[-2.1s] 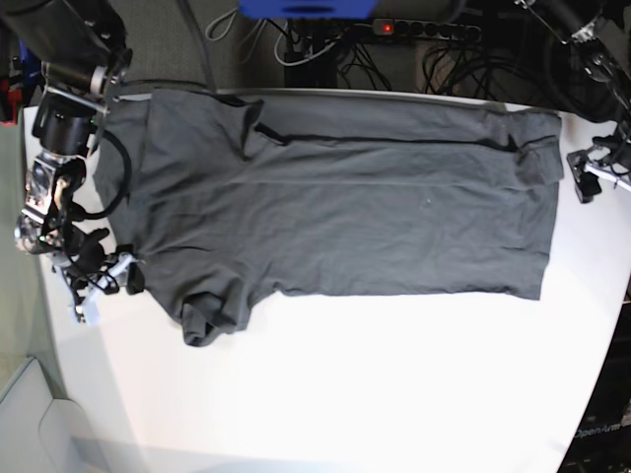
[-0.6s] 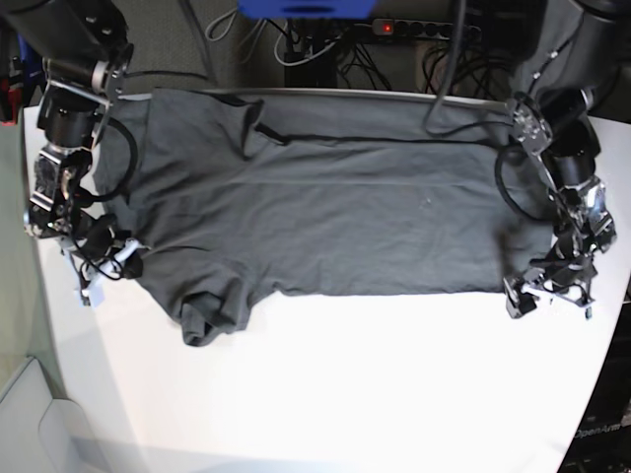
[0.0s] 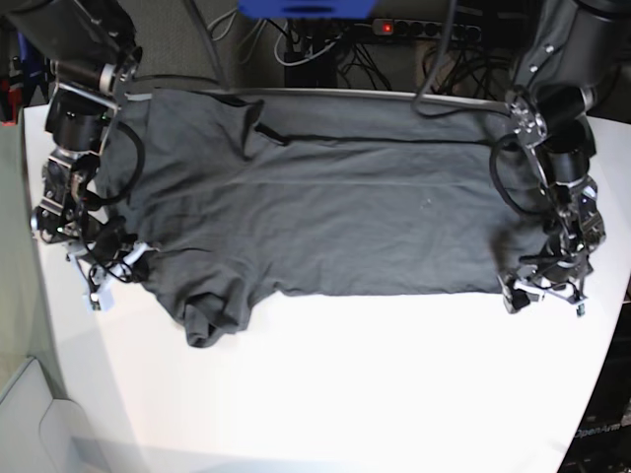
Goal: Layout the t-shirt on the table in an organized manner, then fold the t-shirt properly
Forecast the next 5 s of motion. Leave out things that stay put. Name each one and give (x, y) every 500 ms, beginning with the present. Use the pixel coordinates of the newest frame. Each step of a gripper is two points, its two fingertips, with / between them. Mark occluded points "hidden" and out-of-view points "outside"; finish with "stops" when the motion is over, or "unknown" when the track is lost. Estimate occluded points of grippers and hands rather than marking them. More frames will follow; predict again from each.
dark grey t-shirt: (323, 201) (323, 201) (323, 201) (320, 192) (318, 182) (319, 168) (319, 158) (317, 154) (315, 151) (314, 148) (314, 146)
robot's left gripper: (549, 288)/(508, 306) (528, 290)/(527, 290) (541, 293)/(540, 294) (548, 284)/(547, 285) (571, 261)/(569, 261) (582, 232)/(581, 233) (582, 209)/(581, 209) (581, 203)/(580, 204) (573, 182)/(572, 182) (571, 162)/(569, 162) (578, 163)/(577, 164)
robot's right gripper: (150, 272)/(145, 272) (147, 272)/(142, 273) (137, 280)/(132, 280) (123, 280)/(119, 280) (100, 256)/(96, 257) (102, 234)/(97, 235) (83, 215)/(79, 215) (91, 194)/(87, 195) (99, 172)/(94, 173) (107, 142)/(102, 143) (105, 131)/(102, 131)

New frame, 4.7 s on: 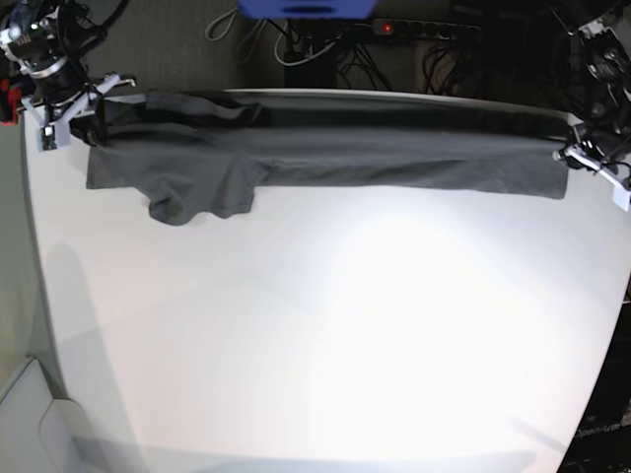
robot's left gripper: (571, 162)/(570, 162) (578, 162)/(577, 163) (576, 152)/(574, 153) (596, 136)/(562, 142) (595, 134)/(560, 142) (592, 128)/(557, 135) (592, 128)/(557, 136) (592, 128)/(557, 136) (591, 132)/(556, 140) stops
robot's right gripper: (106, 140)/(102, 140) (105, 128)/(102, 129) (110, 119)/(107, 119) (118, 116)/(95, 120) (100, 159)/(77, 163) (162, 193)/(140, 200) (170, 200)/(149, 209) (175, 200)/(161, 206) (163, 220)/(161, 221) (142, 166)/(140, 166) (120, 147)/(118, 148)

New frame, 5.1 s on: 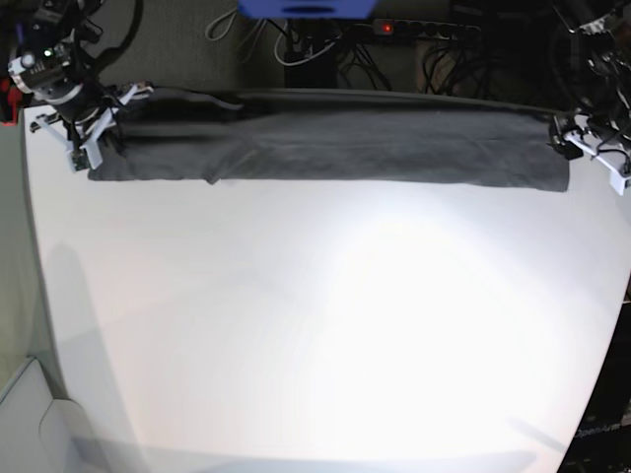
dark grey t-shirt: (321, 140) (321, 140) (321, 140) (321, 140) (321, 141) (320, 142) (315, 142) (298, 142) (281, 142) (275, 142) (271, 142)
robot's left gripper: (592, 137)/(557, 145) (593, 141)/(558, 149) (593, 147)/(559, 156) (573, 152)/(538, 160) (564, 157)/(542, 162) (548, 164)/(544, 164) (535, 190)/(530, 190) (416, 190)/(412, 189) (356, 175)/(351, 175) (329, 170)/(324, 170) (330, 182)/(326, 182)
robot's right gripper: (122, 141)/(120, 141) (133, 128)/(130, 128) (146, 126)/(129, 130) (147, 132)/(130, 135) stops

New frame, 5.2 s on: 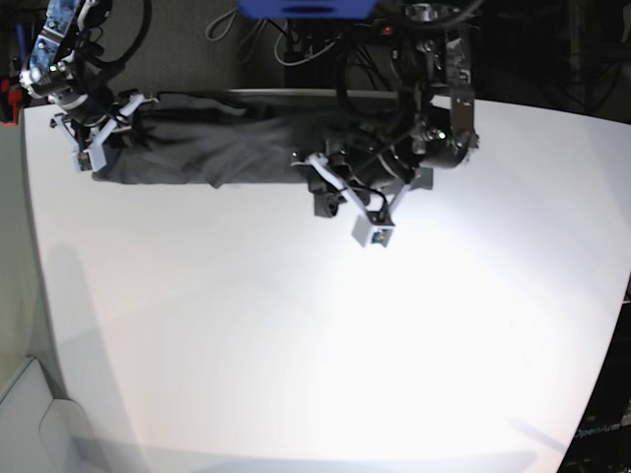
robot's left gripper: (319, 187)/(315, 187) (314, 187)/(309, 186) (300, 185)/(284, 181) (300, 191)/(281, 186) (449, 171)/(437, 173) (438, 164)/(412, 171) (417, 163)/(397, 168) (419, 161)/(398, 166) (419, 161)/(399, 166) (413, 168)/(405, 170) (408, 165)/(405, 166)
robot's right gripper: (147, 132)/(131, 135) (147, 132)/(131, 135) (147, 132)/(131, 135) (147, 134)/(131, 137) (145, 135)/(126, 138) (127, 127)/(95, 134) (125, 139)/(93, 144) (131, 131)/(100, 136) (136, 133)/(106, 136) (131, 137)/(126, 138) (119, 145)/(114, 146)

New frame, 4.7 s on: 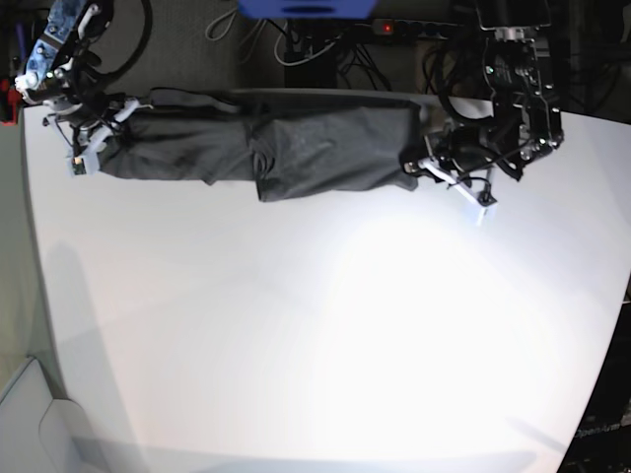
dark grey t-shirt: (262, 143) (265, 143) (299, 150) (317, 156) (330, 161) (340, 161) (343, 162) (345, 163) (347, 166) (349, 164) (355, 165)
robot's left gripper: (410, 168)/(407, 169) (409, 165)/(405, 166) (410, 166)/(406, 167) (410, 167)/(407, 168) (411, 177)/(408, 178) (410, 179)/(407, 180) (416, 191)/(407, 193) (456, 197)/(420, 212) (497, 192)/(492, 196) (506, 183)/(503, 185) (506, 183)/(503, 185)
robot's right gripper: (128, 137)/(124, 137) (135, 146)/(130, 148) (211, 171)/(206, 174) (288, 157)/(284, 162) (333, 165)/(329, 171) (381, 156)/(378, 162) (379, 158)/(376, 164) (378, 162)/(375, 168) (389, 174)/(386, 180) (402, 169)/(399, 175) (416, 165)/(401, 198)

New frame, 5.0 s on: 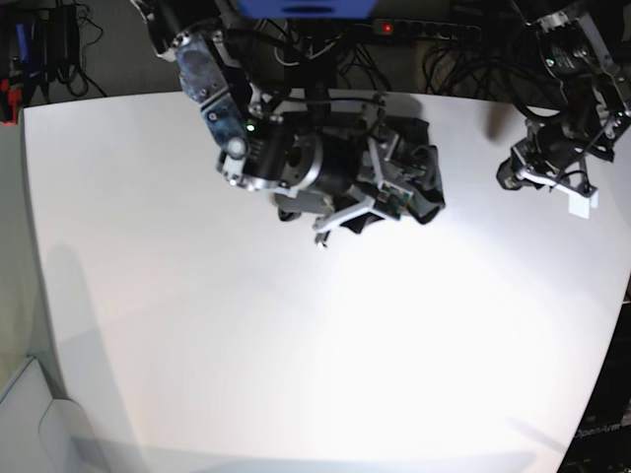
dark grey t-shirt: (355, 165) (361, 167) (362, 168) (362, 166) (362, 165) (361, 165) (361, 165) (361, 165) (358, 165) (347, 161) (335, 177)
robot's left gripper: (506, 183)/(503, 185) (578, 174)/(576, 176) (562, 170)/(560, 173) (561, 160)/(558, 162) (561, 161)/(558, 164) (523, 169)/(520, 171) (500, 170)/(475, 186) (461, 179)/(436, 191) (416, 171)/(388, 179) (383, 164)/(364, 168) (360, 177)/(352, 177)
robot's right gripper: (416, 165)/(401, 198) (397, 166)/(394, 171) (425, 167)/(424, 169) (433, 159)/(432, 160) (381, 171)/(380, 173) (334, 165)/(333, 167) (318, 176)/(317, 177) (322, 172)/(321, 174) (322, 172)/(321, 173) (321, 172)/(320, 174) (310, 190)/(309, 192)

